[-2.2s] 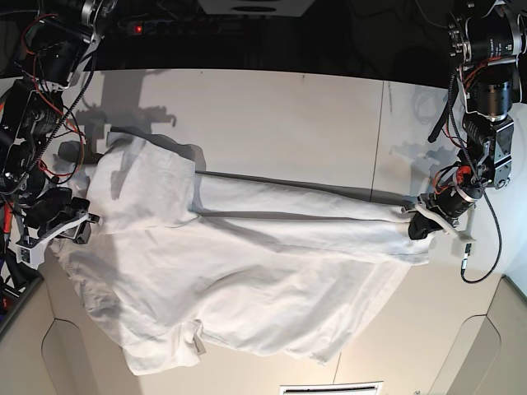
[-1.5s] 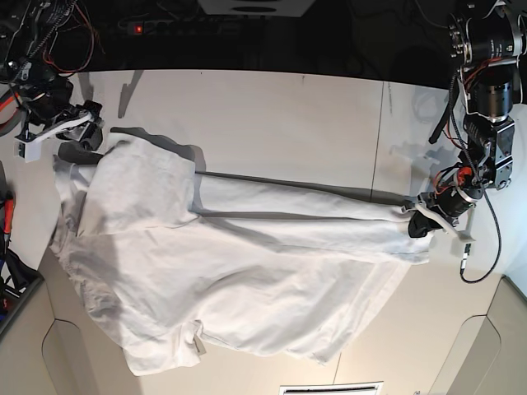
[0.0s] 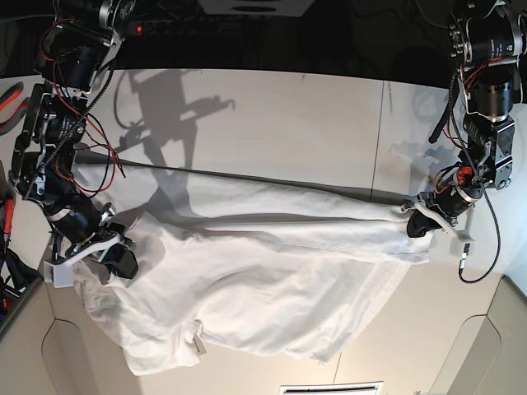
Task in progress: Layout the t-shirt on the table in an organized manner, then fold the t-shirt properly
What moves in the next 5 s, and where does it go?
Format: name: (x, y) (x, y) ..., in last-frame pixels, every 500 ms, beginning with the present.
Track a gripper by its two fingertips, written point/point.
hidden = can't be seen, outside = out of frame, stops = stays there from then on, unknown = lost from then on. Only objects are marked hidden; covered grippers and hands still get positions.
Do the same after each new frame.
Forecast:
robot's right gripper: (123, 273)/(122, 272) (159, 275)/(141, 272) (121, 313)/(119, 312) (73, 233)/(72, 232) (146, 243)/(146, 242) (185, 284)/(185, 284) (132, 294)/(132, 294) (132, 255)/(132, 255) (189, 295)/(189, 295) (179, 304)/(179, 304) (136, 272)/(136, 271)

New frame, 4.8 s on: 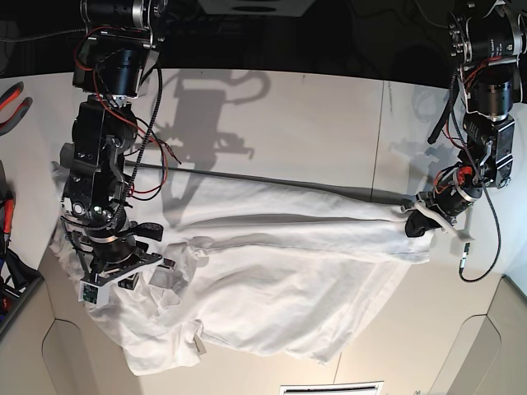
white t-shirt: (225, 260) (225, 260) (225, 260) (225, 260) (225, 260) (231, 258) (240, 256) (251, 240) (260, 220) (263, 207) (263, 207)
robot's left gripper: (411, 230)/(411, 230) (411, 229)/(411, 230) (410, 230)/(410, 230) (409, 245)/(409, 245) (411, 241)/(410, 241) (402, 232)/(401, 232) (416, 209)/(415, 208) (422, 167)/(422, 167) (441, 129)/(441, 129) (440, 115)/(440, 114) (441, 115)/(440, 115)
robot's right gripper: (126, 289)/(125, 288) (171, 270)/(171, 270) (209, 287)/(208, 287) (154, 283)/(154, 283) (91, 217)/(91, 217) (61, 179)/(60, 179) (71, 179)/(71, 178) (83, 173)/(83, 173) (87, 139)/(87, 139) (90, 126)/(90, 126) (98, 182)/(97, 182)

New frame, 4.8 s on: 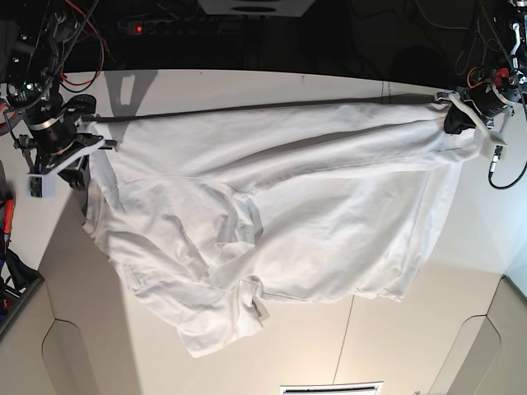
white t-shirt: (263, 207) (263, 206) (259, 195) (256, 187) stops
robot's left gripper: (441, 115)/(440, 115) (441, 115)/(440, 115) (441, 115)/(440, 115) (441, 116)/(440, 116) (470, 153)/(466, 152) (475, 175)/(468, 174) (479, 206)/(471, 205) (477, 205)/(469, 204) (470, 202)/(462, 201) (487, 264)/(480, 266) (432, 274)/(416, 279)
robot's right gripper: (80, 186)/(79, 186) (103, 157)/(102, 157) (102, 127)/(101, 127) (101, 116)/(100, 116) (93, 139)/(92, 139) (84, 185)/(83, 185) (78, 282)/(56, 279) (89, 265)/(67, 254) (118, 257)/(97, 248) (109, 244)/(108, 243) (111, 244)/(110, 243)

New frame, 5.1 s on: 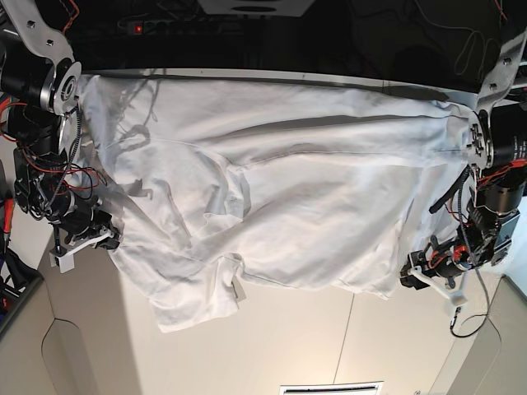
white t-shirt: (255, 186) (255, 186) (257, 187) (258, 185) (255, 177) (251, 166) (252, 155) (253, 143) (253, 137) stops
robot's left gripper: (421, 271)/(404, 275) (404, 271)/(397, 272) (419, 276)/(418, 276) (434, 282)/(433, 282) (452, 270)/(451, 270) (447, 220)/(447, 220) (467, 196)/(467, 196) (466, 187)/(466, 188) (450, 166)/(449, 167) (451, 168)/(450, 170) (455, 170)/(451, 175)
robot's right gripper: (112, 243)/(110, 243) (111, 244)/(110, 243) (112, 244)/(110, 243) (95, 251)/(93, 251) (80, 241)/(79, 241) (80, 215)/(79, 215) (63, 203)/(62, 202) (63, 175)/(61, 175) (59, 151)/(57, 150) (71, 139)/(58, 135) (39, 203)/(22, 202)

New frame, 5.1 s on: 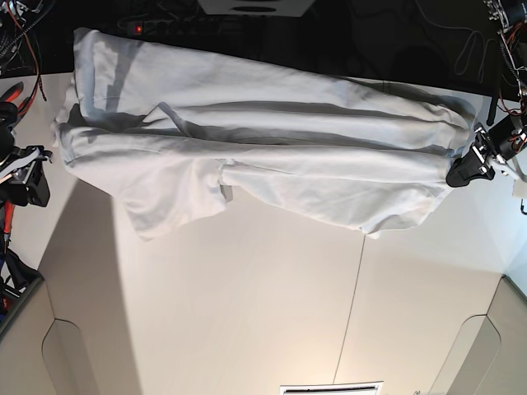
white t-shirt: (252, 135) (252, 135) (252, 135) (252, 135) (252, 136) (252, 136) (255, 134) (260, 132) stops
robot's left gripper: (455, 171)/(451, 175) (455, 172)/(452, 176) (455, 172)/(452, 176) (455, 173)/(452, 177) (456, 176)/(453, 181) (456, 176)/(453, 181) (456, 177)/(453, 181) (456, 177)/(453, 181) (456, 177)/(453, 181) (460, 187)/(458, 192) (473, 195)/(471, 202)
robot's right gripper: (38, 207)/(21, 205) (105, 230)/(87, 223) (140, 225)/(140, 225) (145, 257)/(132, 258) (153, 241)/(136, 237) (147, 233)/(147, 233) (146, 229)/(145, 229) (183, 143)/(183, 143) (202, 118)/(186, 123) (225, 119)/(218, 123) (177, 143)/(177, 143)

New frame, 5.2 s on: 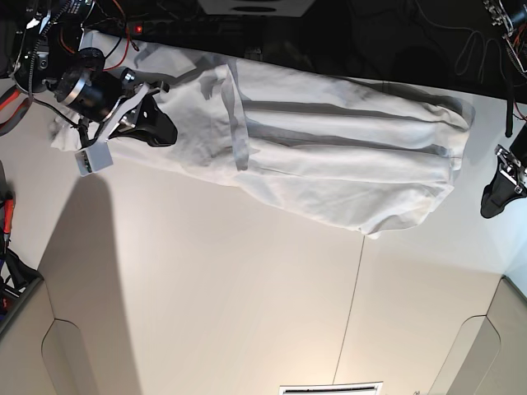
white t-shirt: (263, 131) (263, 131) (263, 131) (263, 131) (264, 136) (266, 156) (268, 176) stops
robot's left gripper: (485, 198)/(484, 206) (417, 236)/(411, 236) (251, 163)/(250, 162) (185, 137)/(184, 136) (218, 132)/(217, 132) (232, 184)/(231, 183) (217, 210)/(214, 208) (335, 286)/(317, 281) (485, 258)/(469, 266) (495, 200)/(486, 212) (486, 189)/(473, 204)
robot's right gripper: (168, 145)/(167, 145) (142, 152)/(142, 152) (100, 134)/(100, 134) (108, 145)/(107, 145) (122, 114)/(122, 114) (111, 160)/(110, 160) (87, 192)/(87, 192) (129, 221)/(129, 221) (328, 191)/(320, 198) (340, 154)/(326, 171) (315, 171)/(299, 185)

